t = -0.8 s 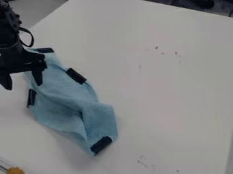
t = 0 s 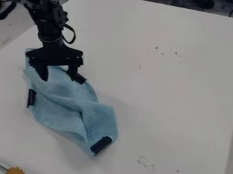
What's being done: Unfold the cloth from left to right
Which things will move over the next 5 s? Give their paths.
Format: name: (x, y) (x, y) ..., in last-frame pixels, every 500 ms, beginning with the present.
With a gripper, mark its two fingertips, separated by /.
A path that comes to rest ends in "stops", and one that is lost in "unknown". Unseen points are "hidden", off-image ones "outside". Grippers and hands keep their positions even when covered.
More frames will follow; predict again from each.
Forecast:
light blue cloth: (71, 101) (74, 96) (76, 90) (76, 89) (76, 89) (77, 88) (77, 90) (78, 91) (80, 91) (86, 92) (91, 92)
black robot gripper: (46, 81)/(73, 80) (57, 77)/(82, 76) (69, 73)/(92, 71) (72, 73)/(95, 71) (76, 72)/(99, 71) (79, 71)/(101, 71) (83, 67)/(99, 67) (87, 62)/(97, 63) (98, 62)/(104, 63) (120, 69)/(126, 71) (135, 72)/(142, 75)

